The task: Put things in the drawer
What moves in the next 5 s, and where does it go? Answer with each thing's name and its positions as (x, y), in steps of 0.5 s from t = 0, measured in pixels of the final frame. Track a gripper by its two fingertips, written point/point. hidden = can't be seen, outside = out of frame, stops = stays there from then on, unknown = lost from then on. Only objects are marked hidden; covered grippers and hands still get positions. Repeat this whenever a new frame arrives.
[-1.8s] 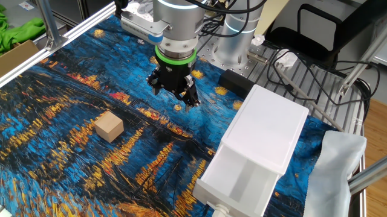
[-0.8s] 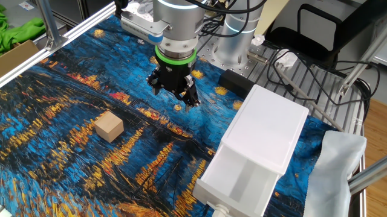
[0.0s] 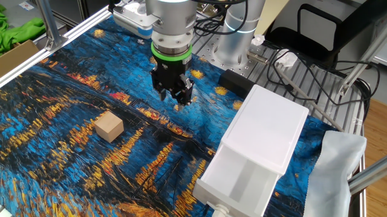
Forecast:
gripper: (182, 108)/(162, 97) (176, 106)/(168, 101) (171, 104)/(171, 104) (163, 104)/(163, 104) (152, 106)/(152, 106) (140, 109)/(140, 109) (126, 112)/(126, 112) (116, 113)/(116, 113) (108, 111)/(108, 111) (108, 115)/(108, 115) (110, 118)/(110, 118)

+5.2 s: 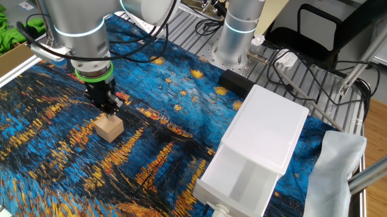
gripper: (111, 117)/(111, 117) (112, 118)/(108, 115) (116, 120)/(103, 112) (122, 123)/(99, 108) (121, 123)/(101, 109) (122, 123)/(99, 108) (121, 122)/(101, 110) (117, 121)/(104, 114) (113, 119)/(109, 117) stops

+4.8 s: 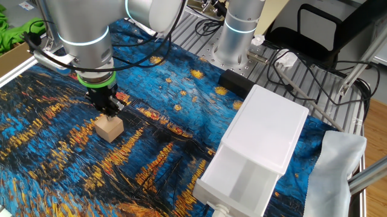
gripper: (111, 118)/(111, 118) (111, 118)/(111, 118) (111, 118)/(111, 118) (111, 118)/(110, 118) (113, 119)/(108, 116) (119, 121)/(104, 110) (122, 124)/(99, 108) (121, 126)/(101, 111) (121, 129)/(97, 113) (120, 131)/(99, 116) (119, 130)/(100, 119)

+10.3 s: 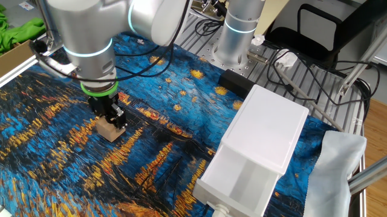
wooden cube: (111, 127) (111, 127) (109, 127) (109, 125) (119, 127) (131, 129) (145, 128) (165, 127) (173, 127) stops
gripper: (119, 129)/(106, 121) (119, 129)/(105, 121) (117, 130)/(105, 122) (117, 128)/(104, 119) (123, 127)/(110, 116) (140, 132)/(126, 120) (160, 133)/(146, 121) (178, 130)/(162, 118) (182, 128)/(166, 117) stops

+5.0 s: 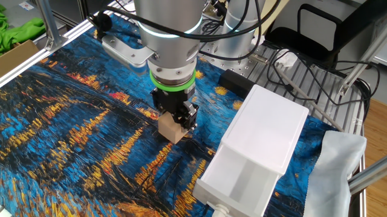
wooden cube: (174, 127) (175, 125) (174, 126) (178, 128) (188, 134) (202, 138) (201, 139) (198, 143) stops
gripper: (183, 129)/(166, 118) (184, 128)/(166, 118) (184, 126)/(166, 117) (184, 128)/(166, 118) (203, 138)/(185, 126) (214, 140)/(196, 127) (213, 141)/(194, 129) (210, 145)/(191, 134) (210, 145)/(191, 134) (210, 144)/(191, 132) (218, 140)/(199, 128)

